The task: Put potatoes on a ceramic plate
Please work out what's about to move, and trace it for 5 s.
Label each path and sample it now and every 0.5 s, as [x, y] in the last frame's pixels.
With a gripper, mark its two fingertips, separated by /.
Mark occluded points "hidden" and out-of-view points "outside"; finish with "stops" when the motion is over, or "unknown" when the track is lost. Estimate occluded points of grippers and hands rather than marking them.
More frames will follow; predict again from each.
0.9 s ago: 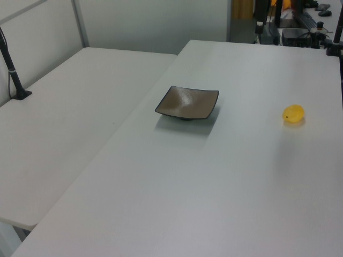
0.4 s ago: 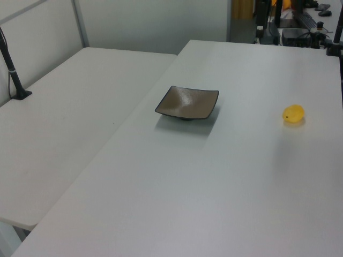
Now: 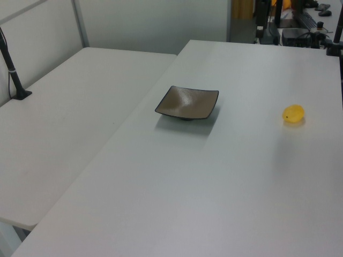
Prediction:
gripper: [263, 29]/[259, 38] [263, 29]/[259, 38] [263, 29]/[259, 38] [259, 32]/[261, 41] [272, 31]/[285, 37] [285, 49]/[302, 52] [290, 71]/[307, 75] [288, 89]/[303, 97] [287, 102]/[302, 112] [288, 109]/[304, 118] [290, 113]/[301, 119]

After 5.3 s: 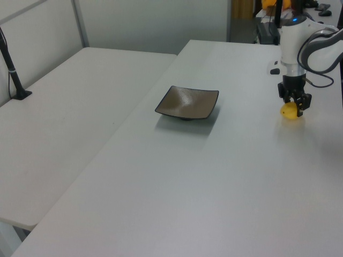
yellow potato: [291, 111] [287, 68] [279, 32] [252, 42] [210, 54] [190, 76] [186, 90] [184, 101] [184, 105] stops
gripper: [289, 110]/[300, 116] [286, 68]/[296, 74] [279, 31]/[285, 38] [255, 43]/[253, 51] [211, 56]/[205, 62] [193, 77]/[187, 84] [189, 95]/[182, 101] [188, 99]/[180, 108] [193, 80]/[184, 90] [238, 43]/[229, 54] [281, 22]/[273, 33]

